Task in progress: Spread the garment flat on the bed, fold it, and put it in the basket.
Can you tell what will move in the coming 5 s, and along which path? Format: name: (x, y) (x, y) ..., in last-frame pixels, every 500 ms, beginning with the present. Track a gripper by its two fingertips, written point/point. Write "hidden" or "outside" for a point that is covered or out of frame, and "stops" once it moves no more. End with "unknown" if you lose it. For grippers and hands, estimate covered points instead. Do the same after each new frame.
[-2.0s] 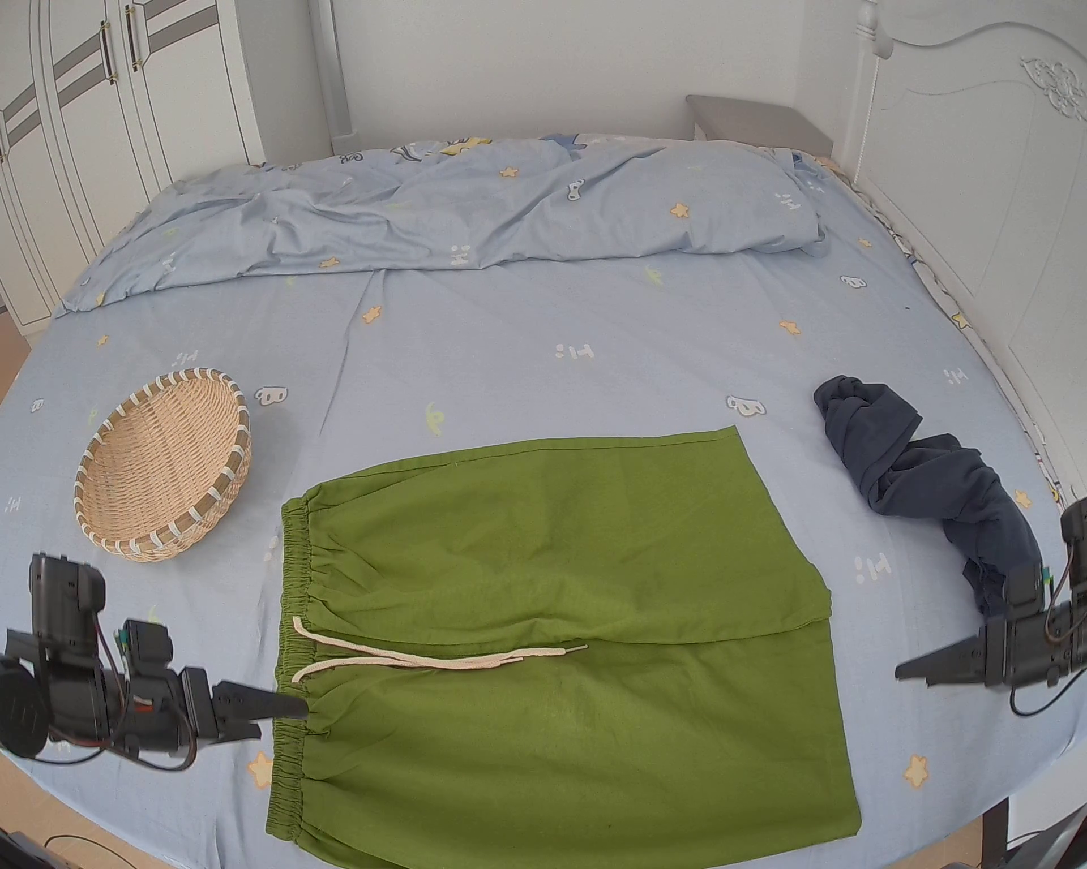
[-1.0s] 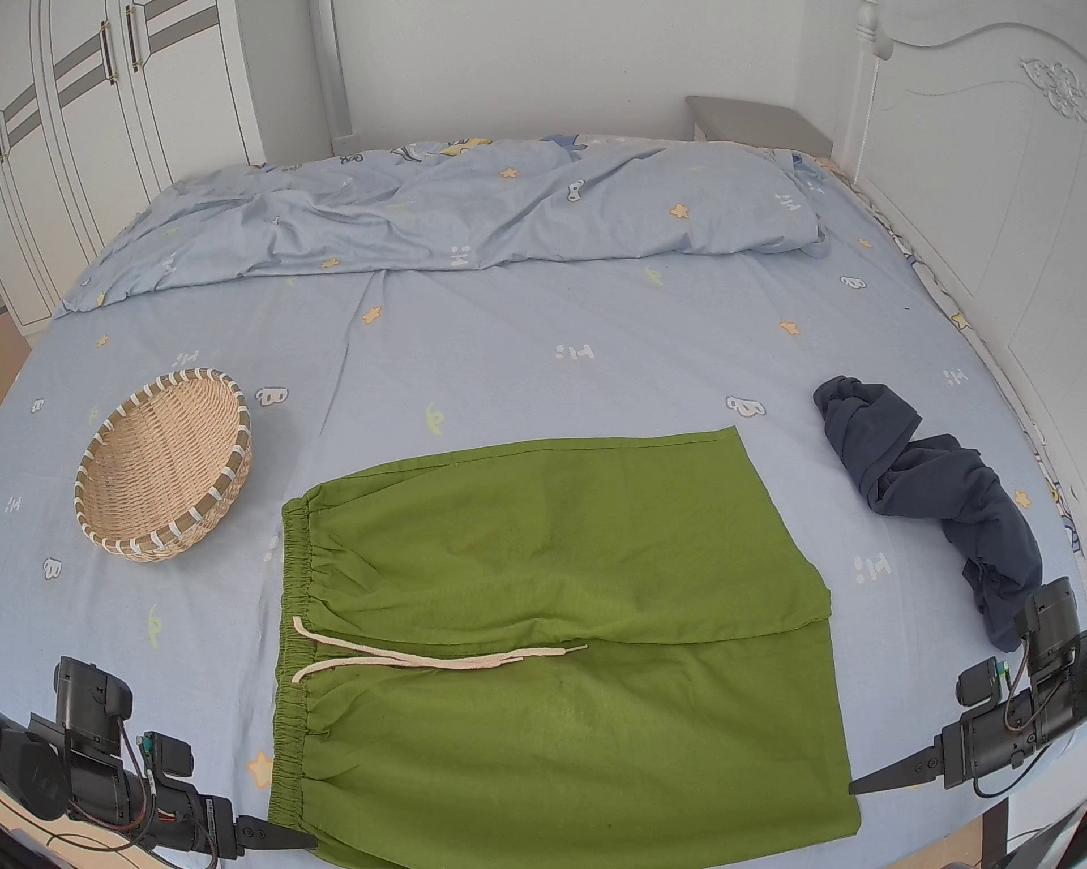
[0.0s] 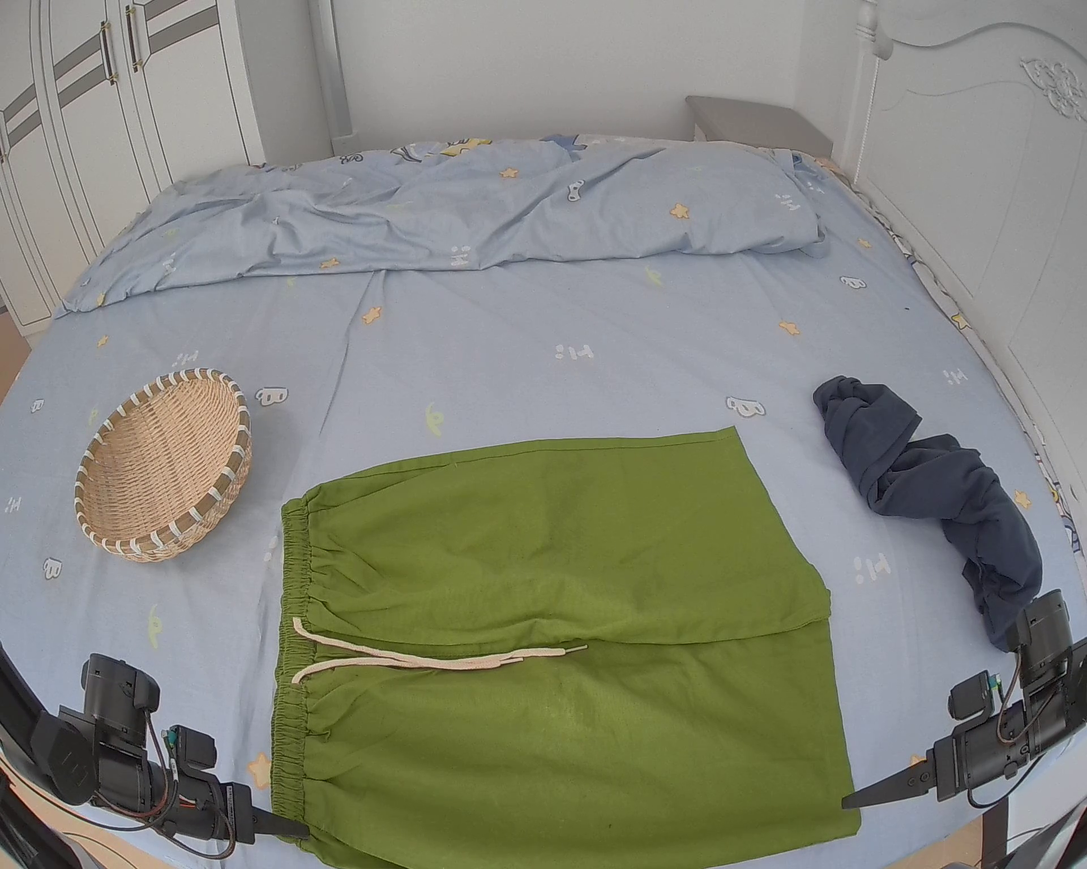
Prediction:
green drawstring shorts: (564, 659) (564, 659) (564, 659) (564, 659) (560, 646) (556, 631) (557, 587) (571, 545) (577, 518) (577, 519) (591, 515)
robot's left gripper: (296, 824)/(302, 824) (291, 821)/(296, 821) (289, 819)/(294, 819) (288, 818)/(293, 818) (288, 818)/(293, 818) (281, 781)/(285, 779) (265, 648)/(269, 643) (273, 549)/(277, 542) (277, 521)/(281, 514) (283, 525)/(287, 518) (288, 531)/(292, 524)
robot's right gripper: (842, 802)/(873, 792) (810, 837)/(848, 818) (802, 851)/(842, 831) (807, 851)/(838, 835) (823, 845)/(825, 844) (835, 795)/(838, 794) (854, 611)/(856, 611) (830, 446)/(833, 448) (792, 385)/(795, 388) (780, 404)/(783, 407) (839, 370)/(841, 373)

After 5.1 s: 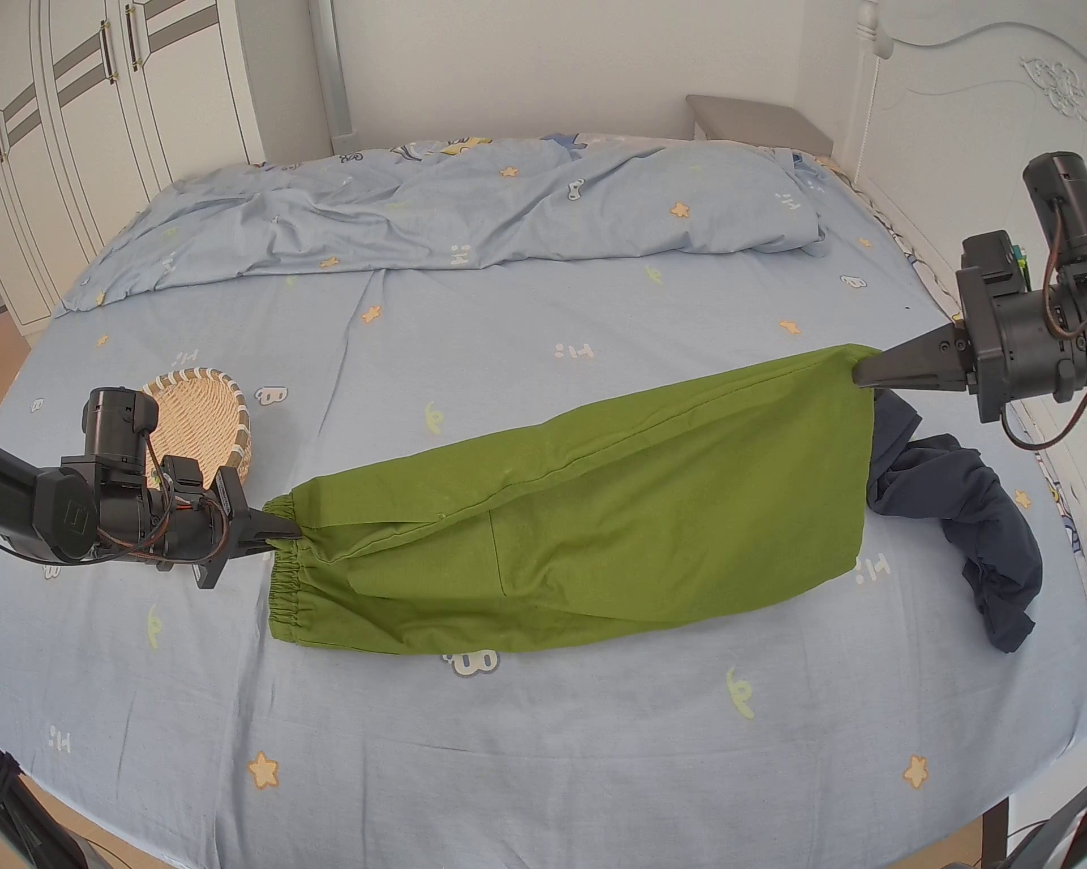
green drawstring shorts: (594, 514) (591, 536) (594, 547) (591, 541) (587, 536) (579, 533) (577, 532) (571, 531) (563, 540) (557, 552) (555, 550)
robot's left gripper: (289, 532)/(293, 525) (287, 535)/(291, 528) (284, 531)/(288, 524) (282, 527)/(286, 520) (280, 523)/(284, 516) (277, 517)/(281, 510) (282, 520)/(286, 514) (286, 507)/(291, 501) (289, 511)/(294, 503) (279, 535)/(316, 475) (302, 498)/(337, 435)
robot's right gripper: (852, 375)/(854, 378) (895, 437)/(897, 439) (918, 471)/(919, 473) (884, 450)/(885, 452) (829, 405)/(831, 408) (786, 381)/(789, 384) (786, 383)/(788, 386) (778, 392)/(780, 394) (769, 403)/(771, 406) (736, 399)/(777, 437) (736, 403)/(777, 442)

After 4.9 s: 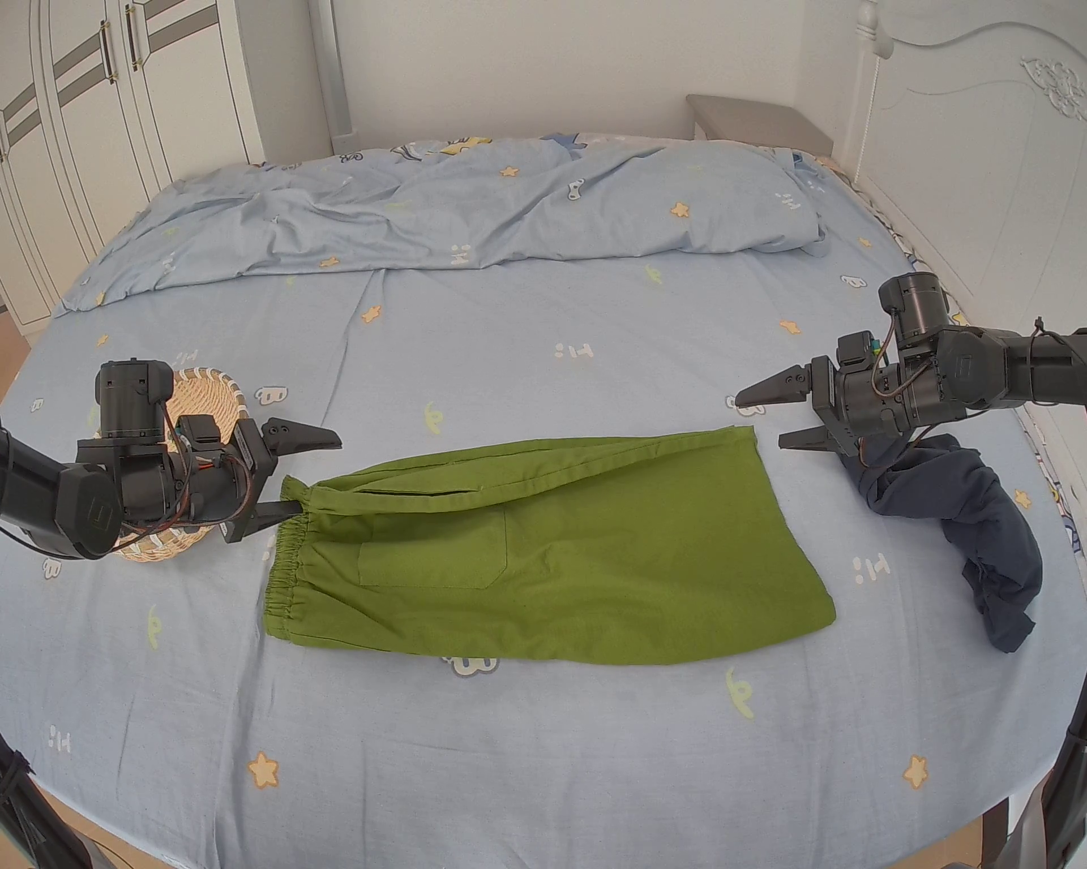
green drawstring shorts: (557, 552) (547, 545) (547, 545) (547, 545) (547, 545) (547, 545) (545, 544) (543, 543) (536, 542) stops
robot's left gripper: (296, 502)/(332, 438) (300, 478)/(329, 415) (299, 483)/(328, 417) (275, 545)/(315, 505) (269, 550)/(311, 515) (277, 563)/(319, 530) (294, 564)/(333, 531) (311, 542)/(317, 535) (294, 531)/(300, 524) stops
robot's right gripper: (735, 404)/(776, 443) (740, 396)/(781, 435) (745, 401)/(786, 440) (783, 405)/(823, 448) (793, 419)/(832, 459) (787, 425)/(827, 464) (784, 424)/(824, 463) (780, 437)/(820, 475) (756, 507)/(804, 530) (727, 531)/(773, 554) (707, 543)/(753, 565)

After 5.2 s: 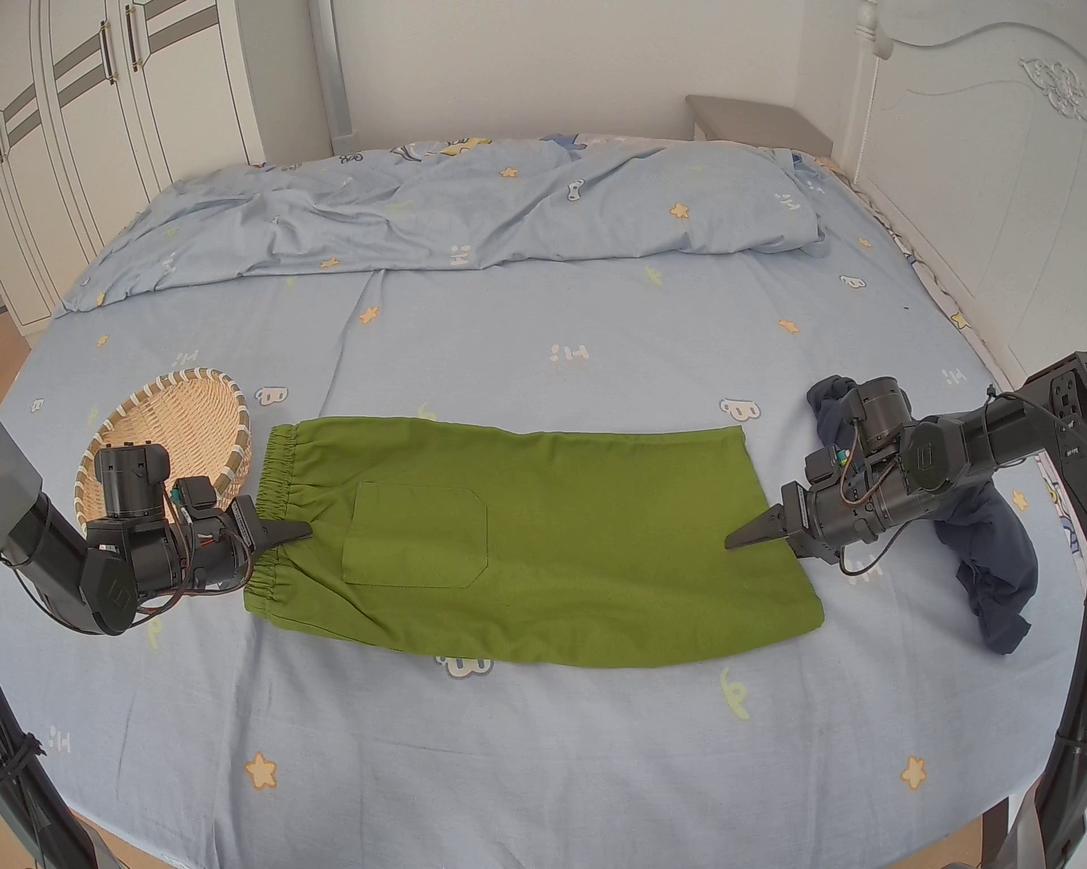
green drawstring shorts: (530, 541) (539, 543) (553, 579) (558, 656) (554, 728) (533, 733) (496, 726) (459, 718) (478, 708) (548, 717) (582, 724)
robot's left gripper: (296, 529)/(302, 523) (298, 538)/(304, 531) (289, 561)/(296, 554) (282, 663)/(290, 658) (282, 720)/(290, 718) (263, 719)/(271, 716) (198, 691)/(206, 687) (197, 665)/(208, 663) (289, 654)/(303, 653) (475, 690)/(496, 691) (599, 719)/(622, 719)
robot's right gripper: (720, 545)/(750, 560) (755, 533)/(759, 536) (796, 528)/(799, 531) (823, 665)/(827, 666) (814, 734)/(819, 734) (804, 716)/(834, 721) (826, 603)/(851, 621) (831, 522)/(851, 550) (832, 510)/(852, 541) (830, 514)/(850, 544) (818, 530)/(841, 556)

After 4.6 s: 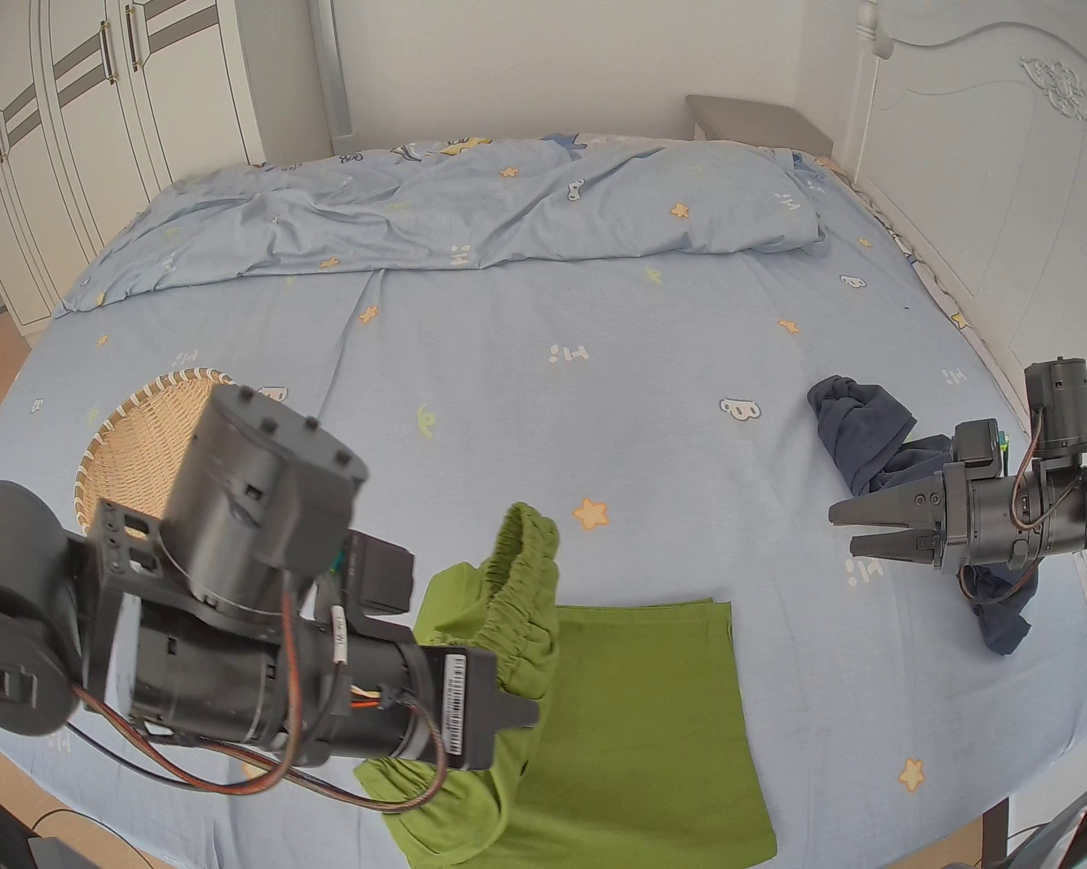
green drawstring shorts: (564, 720) (586, 725) (599, 736) (601, 737) (601, 737) (602, 737) (605, 736) (597, 728) (550, 693) (503, 658) (468, 630)
robot's left gripper: (505, 700)/(527, 702) (612, 723)/(635, 724) (674, 731)/(782, 728) (625, 705)/(747, 676) (444, 712)/(515, 684) (438, 723)/(491, 709) (511, 730)/(571, 724) (506, 715)/(511, 712) (443, 630)/(447, 626) (419, 606)/(424, 602) (406, 575)/(411, 570)
robot's right gripper: (828, 517)/(848, 546) (817, 532)/(840, 558) (812, 539)/(836, 564) (813, 538)/(836, 562) (839, 515)/(856, 540) (853, 508)/(866, 530) (853, 506)/(866, 528) (851, 508)/(865, 529) stops

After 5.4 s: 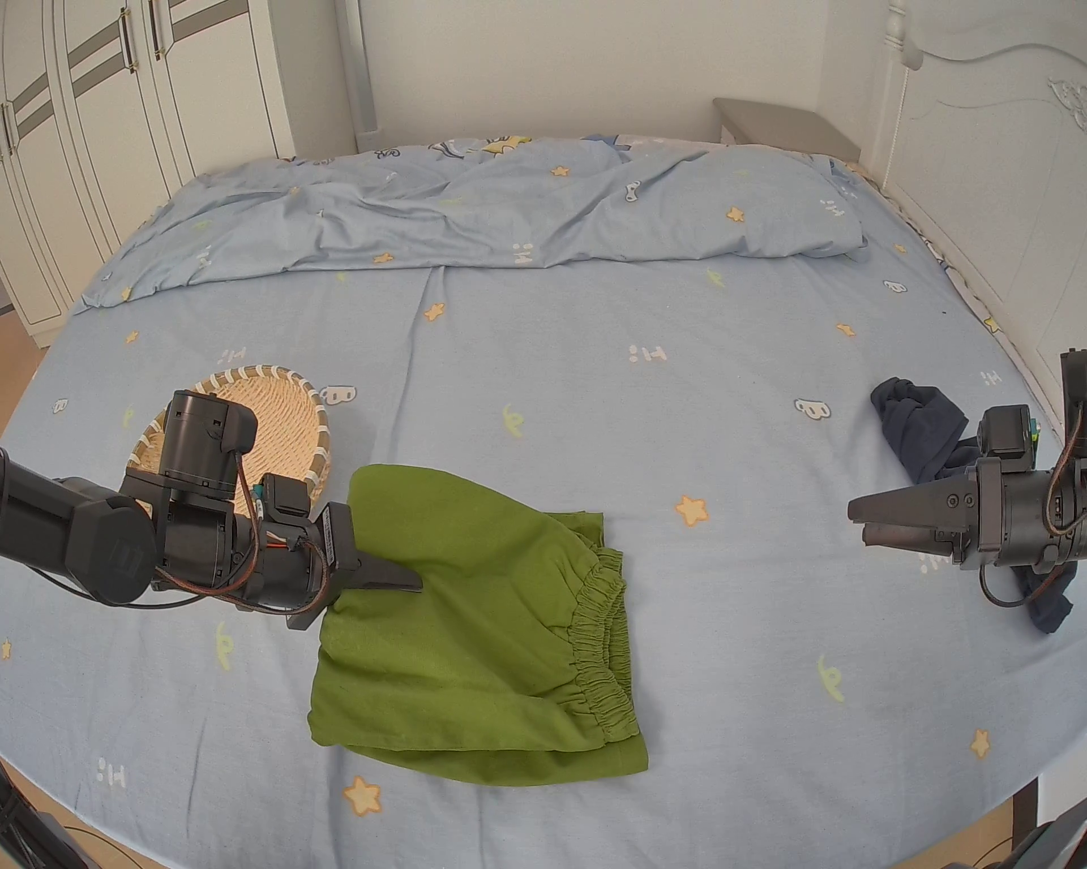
green drawstring shorts: (479, 631) (480, 612) (481, 593) (472, 544) (421, 376) (313, 380) (294, 455) (293, 475) stops
robot's left gripper: (408, 579)/(413, 574) (424, 603)/(430, 601) (487, 586)/(494, 587) (446, 510)/(453, 514) (384, 309)/(393, 311) (240, 280)/(246, 281) (236, 446)/(242, 444) (246, 506)/(252, 505) (218, 512)/(280, 491) (168, 533)/(239, 512) (84, 532)/(155, 509)
robot's right gripper: (847, 513)/(860, 535) (848, 512)/(861, 534) (850, 511)/(862, 533) (849, 511)/(862, 533) (846, 516)/(858, 536) (847, 516)/(859, 536) (853, 512)/(863, 532) (853, 511)/(863, 533) (852, 512)/(862, 533) (854, 511)/(864, 532) (953, 594)/(942, 576)

